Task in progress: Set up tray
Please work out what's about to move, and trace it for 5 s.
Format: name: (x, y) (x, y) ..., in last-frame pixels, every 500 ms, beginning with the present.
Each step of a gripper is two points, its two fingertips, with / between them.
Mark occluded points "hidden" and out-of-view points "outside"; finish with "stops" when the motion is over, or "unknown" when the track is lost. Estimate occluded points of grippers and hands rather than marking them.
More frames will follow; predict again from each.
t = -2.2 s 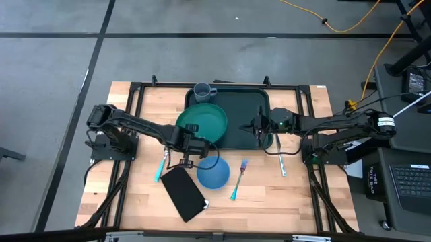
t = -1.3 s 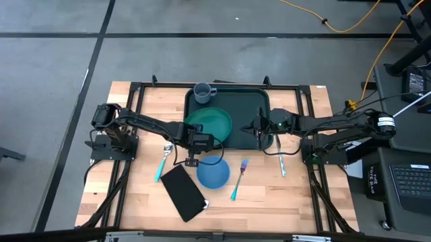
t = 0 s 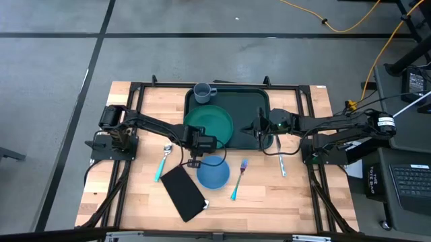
robot's left gripper: (202, 149)/(202, 151) (202, 147)/(202, 150) (202, 148)/(201, 151) (201, 149)/(201, 152) (200, 171)/(200, 171) (199, 174)/(199, 174) (198, 162)/(199, 165) (192, 161)/(195, 165) (195, 162)/(198, 167) (198, 163)/(201, 168) (199, 166)/(200, 167)
robot's right gripper: (240, 131)/(241, 129) (241, 131)/(241, 130) (241, 132)/(241, 130) (241, 131)/(241, 130) (240, 133)/(240, 132) (239, 143)/(239, 142) (240, 148)/(240, 147) (241, 149)/(241, 148) stops

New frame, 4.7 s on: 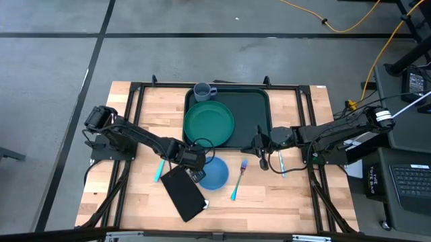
blue bowl: (212, 173) (205, 181) (207, 168) (206, 138) (203, 121) (203, 116) (204, 116) stops
robot's left gripper: (198, 164)/(201, 168) (200, 166)/(200, 166) (202, 152)/(202, 153) (198, 124)/(198, 124) (195, 110)/(195, 110) (194, 104)/(194, 104) (196, 107)/(196, 107) (197, 109)/(198, 110) (198, 106)/(199, 108) (195, 96)/(196, 99) (194, 114)/(194, 114)
robot's right gripper: (241, 152)/(241, 151) (241, 152)/(241, 151) (240, 151)/(240, 150) (238, 148)/(238, 146) (238, 147)/(238, 146) (238, 143)/(238, 142) (237, 138)/(237, 137) stops

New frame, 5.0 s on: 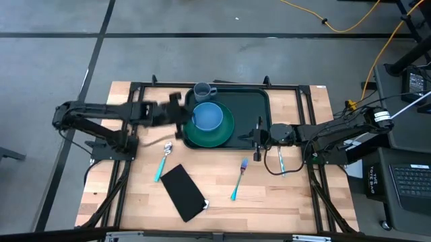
robot's left gripper: (194, 114)/(194, 114) (196, 160)/(196, 160) (197, 194)/(197, 195) (192, 223)/(192, 223) (191, 216)/(190, 220) (189, 217)/(186, 226) (188, 217)/(184, 225) (186, 213)/(182, 220) (190, 211)/(186, 218) stops

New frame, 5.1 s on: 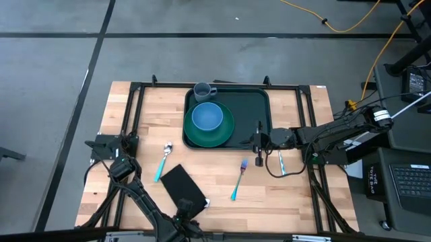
black cloth napkin: (184, 192) (184, 190) (187, 190) (189, 186) (193, 180) (199, 174) (201, 167) (202, 165) stops
robot's left gripper: (189, 213)/(187, 217) (193, 211)/(193, 211) (192, 207)/(192, 207) (194, 199)/(194, 199) (196, 186)/(196, 186) (198, 174)/(198, 174) (199, 163)/(199, 163) (199, 161)/(199, 161) (199, 160)/(199, 160) (200, 159)/(200, 159) (201, 155)/(201, 155)
robot's right gripper: (239, 145)/(239, 144) (239, 148)/(239, 146) (239, 148)/(239, 147) (238, 151)/(238, 149) (237, 147)/(236, 145) (236, 145)/(235, 143) (236, 153)/(234, 145) (236, 164)/(231, 151) (218, 168)/(212, 156) (213, 172)/(208, 161) (212, 171)/(207, 159)

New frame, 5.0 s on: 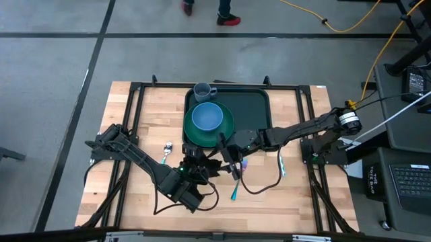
black cloth napkin: (205, 165) (206, 164) (209, 163) (211, 163) (211, 163) (212, 164) (216, 163) (225, 159) (237, 148) (244, 137) (247, 127)
robot's left gripper: (201, 155)/(201, 155) (203, 156)/(203, 156) (205, 155)/(205, 155) (208, 153)/(208, 153) (209, 155)/(209, 155) (209, 155)/(209, 155) (212, 156)/(212, 157) (206, 160)/(206, 165) (190, 153)/(190, 155) (190, 159)/(190, 159) (194, 150)/(194, 150)
robot's right gripper: (211, 171)/(206, 159) (211, 166)/(208, 154) (213, 165)/(211, 153) (214, 163)/(213, 151) (213, 164)/(213, 152) (214, 166)/(214, 159) (217, 163)/(217, 163) (226, 157)/(226, 156) (243, 144)/(243, 144) (248, 137)/(248, 137) (252, 121)/(252, 120)

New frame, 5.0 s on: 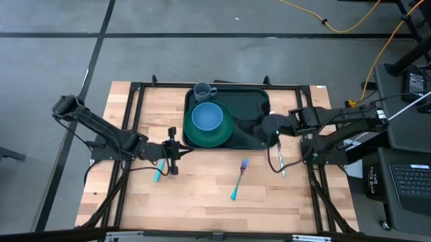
black cloth napkin: (247, 127) (251, 113) (252, 108) (252, 110) (253, 114) (253, 116) (252, 117) stops
robot's left gripper: (194, 150)/(194, 150) (197, 140)/(197, 140) stops
robot's right gripper: (252, 121)/(252, 120) (255, 104)/(255, 104) (253, 90)/(253, 90) (250, 96)/(250, 96) (250, 105)/(250, 105) (254, 113)/(253, 112) (249, 114)/(247, 111) (252, 118)/(247, 111) (255, 124)/(249, 117) (252, 129)/(249, 125) (243, 125)/(243, 125)

